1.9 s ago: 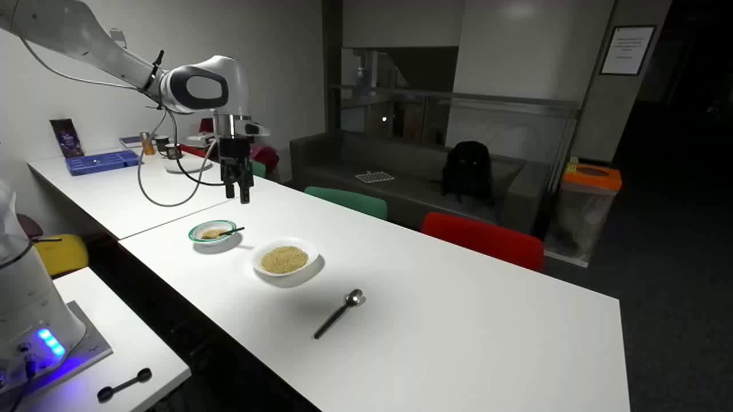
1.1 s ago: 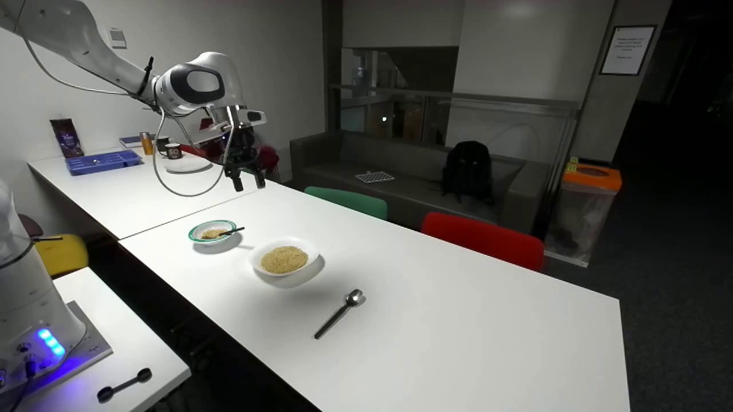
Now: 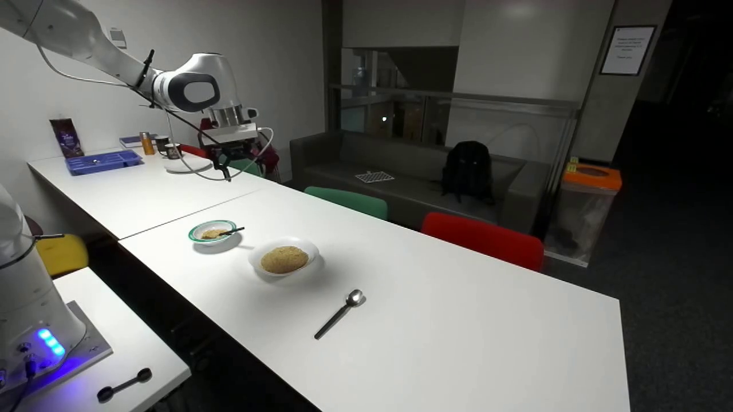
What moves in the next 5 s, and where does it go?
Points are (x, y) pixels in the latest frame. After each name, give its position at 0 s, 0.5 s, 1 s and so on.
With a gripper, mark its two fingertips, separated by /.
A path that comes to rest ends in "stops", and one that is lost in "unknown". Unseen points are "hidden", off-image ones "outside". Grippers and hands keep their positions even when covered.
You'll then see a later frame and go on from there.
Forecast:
gripper: (261, 176)/(232, 182) (260, 177)/(232, 183) (247, 179)/(219, 185) (238, 181)/(210, 183) (244, 174)/(216, 177) (244, 180)/(217, 183) (246, 187)/(219, 190) (246, 188)/(219, 191) (246, 191)/(220, 195) (248, 194)/(223, 200) (249, 201)/(224, 207)

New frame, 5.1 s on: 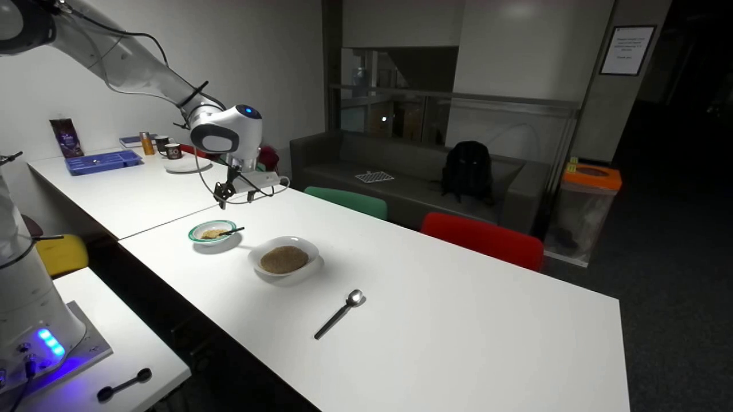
gripper: (249, 203)/(224, 209) (248, 208)/(224, 214) (244, 208)/(221, 215) (242, 212)/(220, 220) (238, 220)/(219, 230) (239, 219)/(218, 230) (238, 219)/(218, 231) (235, 221)/(214, 232) stops

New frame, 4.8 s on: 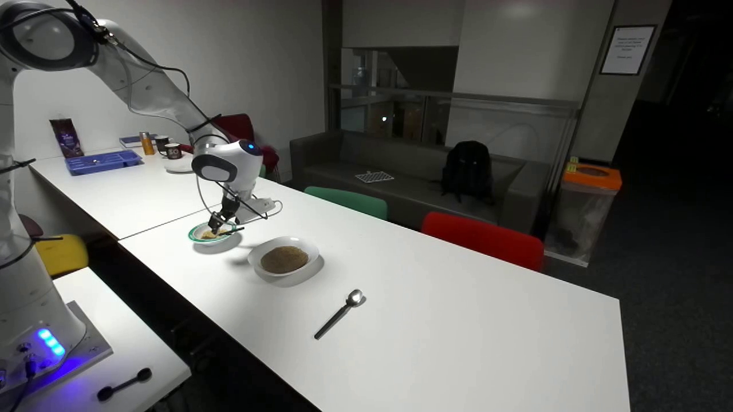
gripper: (236, 225)/(216, 235) (236, 225)/(216, 235) (236, 225)/(216, 235) (236, 225)/(216, 235) (236, 225)/(215, 235) (236, 224)/(216, 234) (241, 223)/(223, 234) (247, 226)/(230, 237) stops

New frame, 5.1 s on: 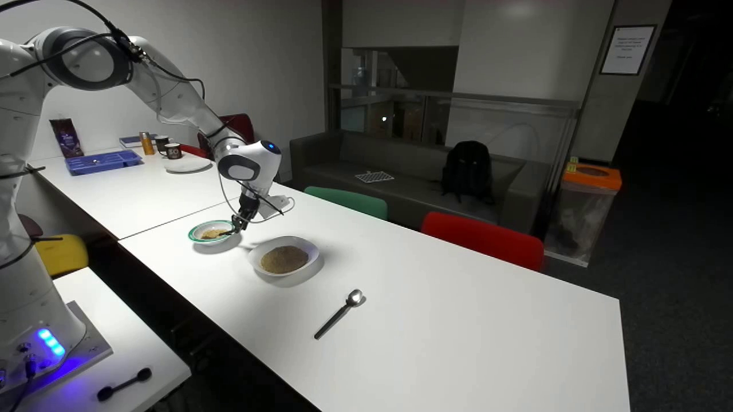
black-handled fork: (227, 233) (227, 232) (227, 230) (232, 221) (236, 213) (254, 214) (266, 215) (269, 217) (271, 220) (275, 223) (279, 225)
gripper: (243, 230)/(237, 234) (240, 232)/(238, 233) (242, 229)/(240, 230) (247, 215)/(245, 216) (252, 203)/(250, 204) (264, 196)/(262, 197) (276, 198)/(273, 199) (277, 201)/(275, 202) (277, 201)/(275, 203) (280, 201)/(278, 202) (283, 204)/(280, 206)

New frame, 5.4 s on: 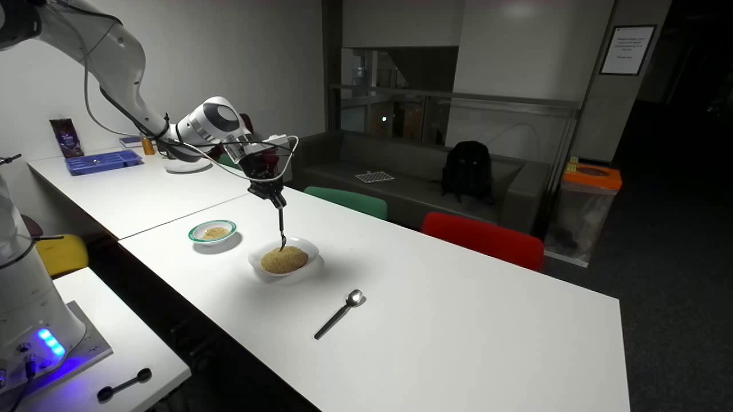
black-handled fork: (282, 228) (285, 229) (283, 235) (280, 237) (278, 239) (278, 238) (281, 236) (288, 234) (294, 235) (298, 237) (298, 239)
gripper: (284, 206)/(282, 208) (286, 208)/(284, 209) (284, 214)/(282, 215) (282, 218)/(280, 220) (280, 219)/(278, 221) (279, 217)/(277, 219) (283, 215)/(281, 216) (290, 214)/(288, 215) (296, 215)/(294, 216) (300, 217)/(298, 219) (301, 221)/(299, 223)

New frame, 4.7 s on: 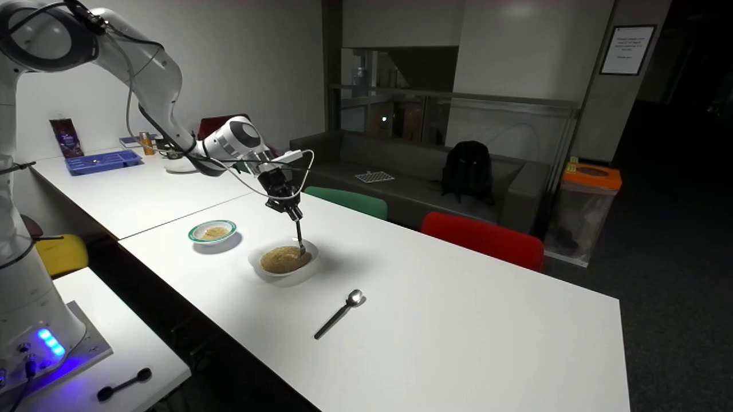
black-handled fork: (299, 238) (297, 241) (296, 243) (289, 246) (285, 248) (279, 246) (275, 244) (271, 240) stops
gripper: (301, 219)/(298, 220) (301, 223)/(298, 224) (297, 227)/(294, 228) (290, 229)/(288, 231) (284, 230)/(282, 231) (280, 228)/(277, 229) (275, 225)/(272, 226) (272, 222)/(269, 223) (270, 220)/(267, 222) stops

